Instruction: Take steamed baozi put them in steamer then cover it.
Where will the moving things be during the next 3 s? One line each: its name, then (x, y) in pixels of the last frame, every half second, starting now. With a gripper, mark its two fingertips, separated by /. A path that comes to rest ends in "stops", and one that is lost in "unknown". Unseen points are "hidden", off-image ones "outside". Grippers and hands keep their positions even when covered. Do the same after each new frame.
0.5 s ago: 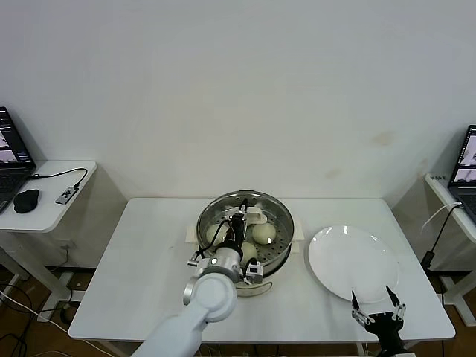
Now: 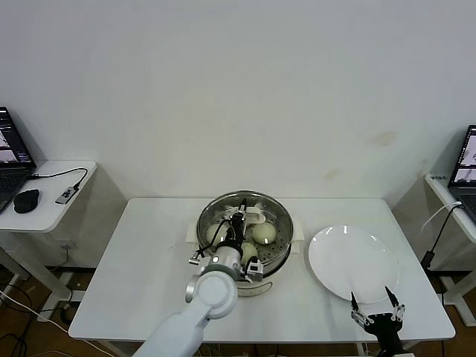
robot's left gripper: (247, 198)/(248, 200) (246, 199)/(246, 201) (246, 200)/(247, 203) (236, 193)/(240, 210) (201, 212)/(221, 234) (134, 246)/(172, 252) (119, 277)/(154, 275)
robot's right gripper: (385, 287)/(353, 291) (384, 287)/(351, 291) (382, 287)/(350, 292) (381, 288)/(349, 293) (374, 288)/(342, 294) (366, 285)/(335, 292) (359, 288)/(328, 296)

